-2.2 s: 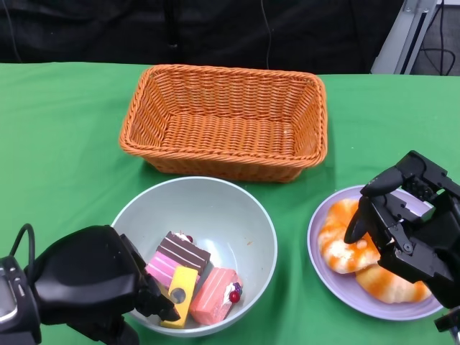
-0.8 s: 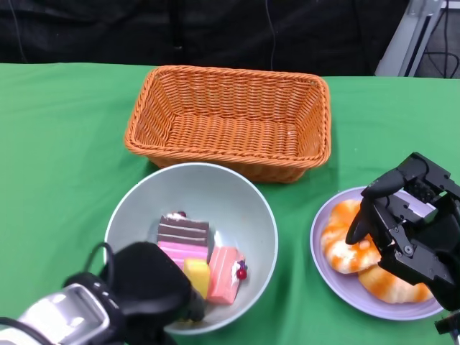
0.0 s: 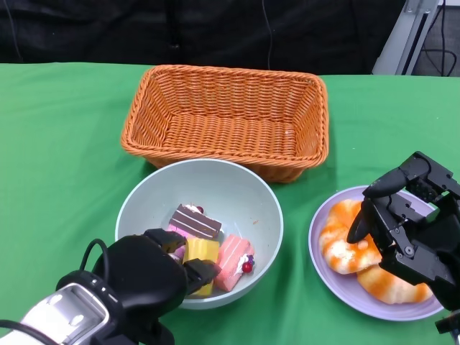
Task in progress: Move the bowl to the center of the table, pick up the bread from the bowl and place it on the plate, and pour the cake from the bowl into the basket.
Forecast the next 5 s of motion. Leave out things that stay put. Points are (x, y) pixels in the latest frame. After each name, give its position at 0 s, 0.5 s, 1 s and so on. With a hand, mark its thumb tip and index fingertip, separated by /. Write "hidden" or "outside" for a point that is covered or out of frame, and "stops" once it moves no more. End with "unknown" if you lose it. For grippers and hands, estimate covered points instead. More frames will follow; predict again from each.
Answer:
pale blue bowl: (199, 234) (199, 234) (203, 234) (207, 234) (217, 233) (223, 217) (220, 179) (226, 123) (240, 86) (253, 67) (266, 47)
yellow cake slice: (199, 267) (195, 271) (196, 270) (198, 270) (207, 267) (213, 252) (210, 217) (211, 154) hidden hidden hidden
bright pink cake slice: (185, 243) (183, 243) (186, 242) (190, 242) (199, 241) (209, 227) (212, 197) hidden hidden hidden hidden
chocolate cake slice: (195, 222) (195, 224) (201, 224) (207, 224) (217, 225) (227, 211) (231, 176) (232, 127) hidden hidden hidden
salmon pink cake slice: (233, 262) (231, 262) (234, 265) (236, 267) (244, 266) (254, 252) (257, 209) hidden hidden hidden hidden
left robot hand: (170, 334)/(215, 271) (168, 333)/(212, 269) (172, 325)/(207, 280) (175, 317)/(201, 291) (185, 309)/(204, 287) (192, 297)/(204, 274) (195, 268)/(196, 236) (209, 207)/(198, 164) (225, 148)/(206, 110) (238, 101)/(213, 78) (251, 53)/(220, 45)
right robot hand: (366, 200)/(364, 193) (366, 200)/(364, 193) (366, 200)/(364, 193) (366, 200)/(364, 193) (365, 202)/(362, 195) (364, 205)/(361, 197) (363, 207)/(361, 199) (360, 209)/(358, 200) (356, 213)/(353, 204) (352, 218)/(349, 209) (348, 222)/(346, 214)

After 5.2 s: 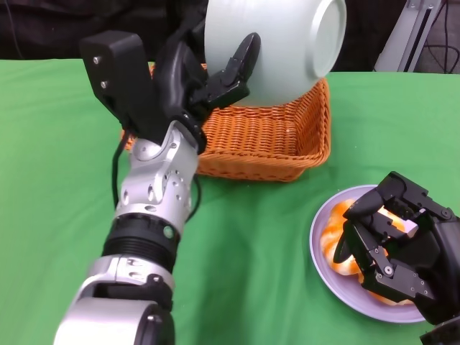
pale blue bowl: (272, 40) (271, 51) (287, 47) (288, 36) (297, 31) (300, 31) (292, 57) (236, 102) (184, 152) (172, 211) (179, 249)
yellow cake slice: hidden (227, 134) (208, 148) (208, 148) (208, 148) (208, 148) (208, 148) hidden hidden hidden (208, 148)
bright pink cake slice: hidden (243, 130) (224, 131) (224, 131) (224, 131) (224, 131) (224, 131) hidden hidden (224, 131) (224, 131)
left robot hand: (256, 34)/(223, 32) (251, 47)/(221, 44) (256, 34)/(236, 43) (244, 21)/(244, 41) (268, 23)/(244, 25) (282, 51)/(255, 15) (268, 105)/(258, 47) (209, 172)/(216, 128) (158, 238)/(169, 216) (142, 300)/(152, 285) (144, 335)/(155, 321)
right robot hand: (346, 224)/(344, 216) (347, 226)/(345, 219) (348, 227)/(346, 220) (350, 226)/(347, 219) (350, 226)/(347, 219) (352, 222)/(349, 215) (352, 218)/(348, 211) (353, 217)/(350, 209) stops

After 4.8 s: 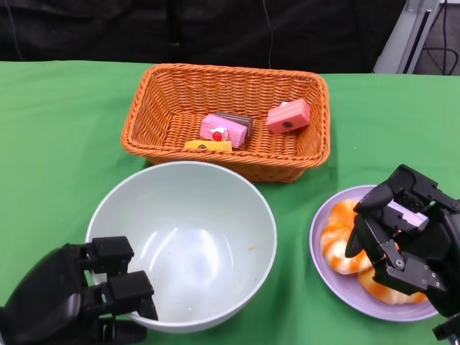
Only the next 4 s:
pale blue bowl: (181, 247) (176, 254) (175, 253) (175, 248) (160, 241) (168, 235) (182, 228) stops
left robot hand: (145, 333)/(156, 319) (143, 337)/(154, 325) (144, 333)/(156, 322) (137, 337)/(171, 318) (110, 344)/(196, 289) (135, 297)/(196, 259) (172, 237)/(190, 231) (176, 251)/(193, 250) (191, 266)/(209, 271)
right robot hand: (356, 217)/(354, 209) (357, 218)/(354, 210) (357, 220)/(354, 212) (356, 220)/(354, 212) (356, 224)/(354, 215) (355, 226)/(352, 218) (352, 228)/(349, 220) (343, 228)/(342, 220) (293, 261)/(291, 254)

